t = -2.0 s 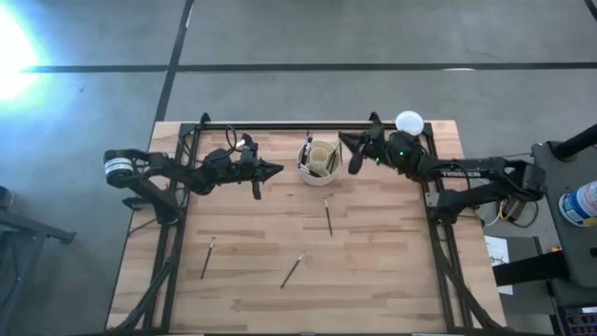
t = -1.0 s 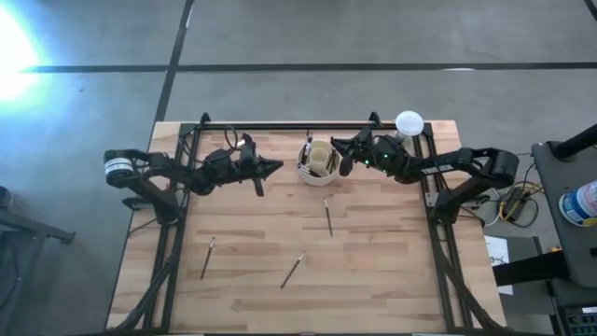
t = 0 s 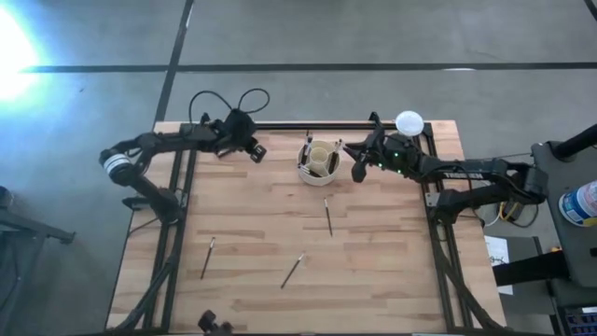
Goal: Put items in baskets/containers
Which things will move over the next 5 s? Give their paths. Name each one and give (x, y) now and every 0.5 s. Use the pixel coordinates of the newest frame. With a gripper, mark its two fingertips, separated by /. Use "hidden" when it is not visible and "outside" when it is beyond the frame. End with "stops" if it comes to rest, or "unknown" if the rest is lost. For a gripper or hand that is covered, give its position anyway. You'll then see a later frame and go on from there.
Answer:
fan makeup brush: (236, 147) (236, 147) (236, 147) (241, 147) (264, 152) (288, 157) stops
robot's left gripper: (256, 141)/(257, 142) (239, 143)/(242, 145) (239, 142)/(242, 144) (240, 147)/(241, 149) (247, 140)/(248, 141) (267, 145)/(267, 145) (275, 160)/(277, 162) (285, 165)/(291, 168) (286, 166)/(291, 168) (280, 170)/(286, 173) (272, 180)/(274, 180)

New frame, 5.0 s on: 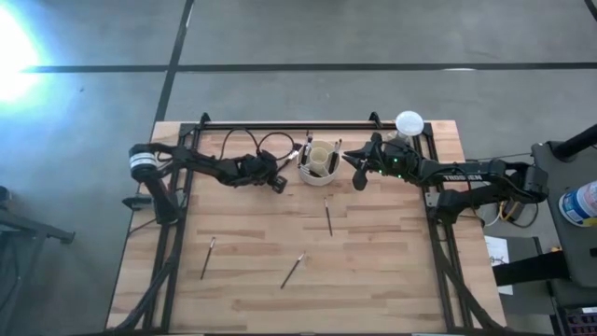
fan makeup brush: (290, 159) (302, 160) (301, 159) (301, 159) (301, 159) (303, 158) (305, 157) (303, 155) stops
robot's left gripper: (272, 180)/(274, 180) (265, 177)/(266, 177) (287, 170)/(290, 172) (292, 169)/(295, 172) (294, 171)/(298, 174) (296, 171)/(299, 174) (297, 171)/(300, 173) (286, 168)/(287, 169) (266, 178)/(266, 178) (283, 149)/(285, 150) (290, 141)/(292, 142)

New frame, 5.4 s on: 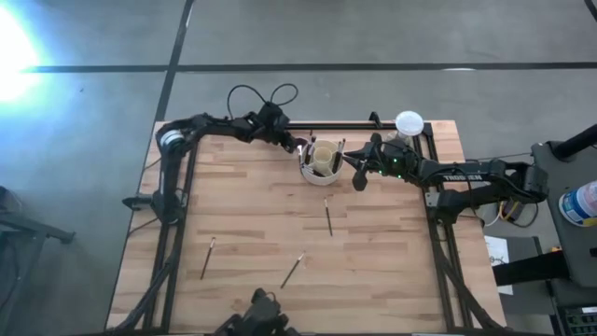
fan makeup brush: (299, 155) (296, 156) (290, 158) (284, 161) (281, 162) (280, 162) (278, 162) (278, 171) (279, 183) (280, 193) (283, 197)
robot's left gripper: (293, 139)/(294, 140) (293, 142)/(294, 143) (276, 152)/(276, 152) (260, 165)/(260, 166) (277, 156)/(278, 161) (276, 158)/(277, 163) (270, 162)/(271, 167) (261, 170)/(261, 171) (262, 179)/(263, 180) (274, 197)/(275, 198) (277, 201)/(277, 202)
robot's right gripper: (342, 157)/(343, 155) (342, 157)/(344, 155) (342, 157)/(344, 155) (342, 157)/(344, 155) (342, 157)/(343, 155) (342, 158)/(343, 156) (342, 158)/(343, 156) (342, 158)/(343, 156) (334, 170)/(334, 165) (310, 191)/(310, 180) (297, 193)/(295, 182)

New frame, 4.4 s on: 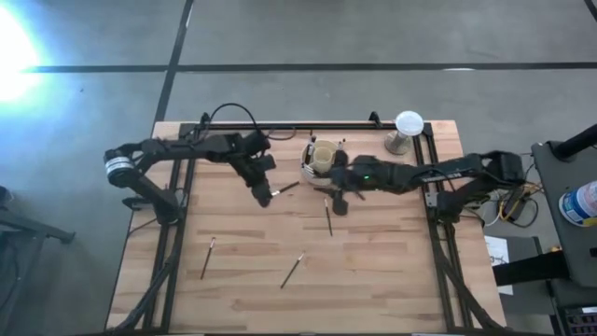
fan makeup brush: (279, 192) (283, 197) (284, 196) (294, 190) (307, 172) (295, 168) (289, 167) stops
robot's left gripper: (271, 195)/(271, 196) (277, 201)/(277, 202) (277, 200)/(278, 201) (277, 188)/(278, 191) (283, 167)/(282, 171) (292, 165)/(292, 170) (295, 167)/(294, 173) (294, 163)/(294, 167) (294, 163)/(294, 165) (298, 165)/(299, 167) (298, 165)/(299, 168)
robot's right gripper: (315, 188)/(316, 178) (297, 193)/(297, 180) (297, 192)/(297, 191) (307, 190)/(307, 189) (314, 180)/(314, 179) (298, 179)/(298, 179) (295, 178)/(295, 177) (291, 178)/(291, 178) (301, 187)/(302, 178) (296, 179)/(298, 169) (295, 172)/(296, 170)

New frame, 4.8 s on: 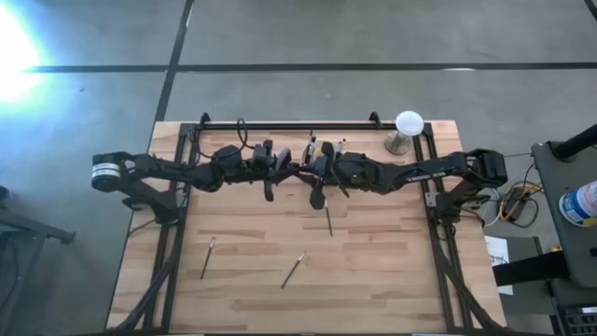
fan makeup brush: (288, 166) (289, 166) (289, 165) (310, 159) (337, 147) (335, 145) (323, 152) (316, 157) (312, 164) stops
robot's left gripper: (298, 166)/(299, 168) (299, 165)/(299, 167) (299, 165)/(299, 167) (296, 165)/(296, 172) (294, 167)/(294, 174) (295, 168)/(295, 175) (295, 168)/(295, 175) (295, 168)/(295, 175) (295, 168)/(295, 175) (294, 170)/(295, 177) (285, 174)/(285, 175)
robot's right gripper: (295, 173)/(296, 170) (295, 174)/(296, 169) (295, 174)/(296, 171) (308, 167)/(309, 165) (340, 150)/(341, 149) (335, 150)/(336, 149) (323, 157)/(324, 155) (316, 165)/(317, 163) (316, 167)/(317, 165) (321, 168)/(321, 168) (339, 192)/(339, 192)

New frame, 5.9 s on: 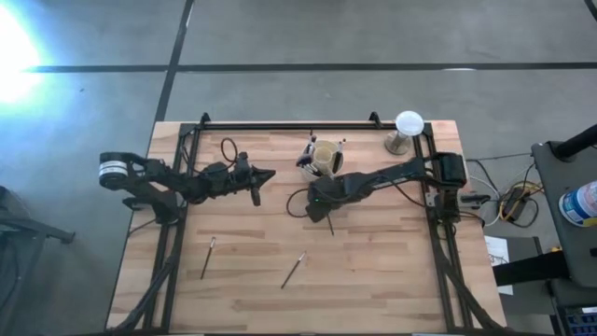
thin black makeup brush: (328, 217) (334, 215) (327, 203) (320, 179) (312, 155) (307, 138) (309, 146) (312, 150) stops
robot's left gripper: (276, 172)/(276, 172) (276, 172)/(276, 172) (275, 171)/(275, 171) (275, 169)/(275, 169) (276, 168)/(276, 168) (276, 169)/(276, 169) (276, 169)/(276, 169) (276, 169)/(276, 169) (274, 167)/(274, 167) (272, 185)/(272, 185) (235, 226)/(235, 226)
robot's right gripper: (321, 204)/(326, 201) (321, 203)/(322, 203) (316, 193)/(316, 193) (304, 145)/(304, 145) (305, 117)/(305, 117) (303, 126)/(303, 126) (306, 132)/(306, 132) (306, 137)/(308, 135) (324, 142)/(324, 141) (350, 162)/(350, 162) (362, 162)/(362, 162)

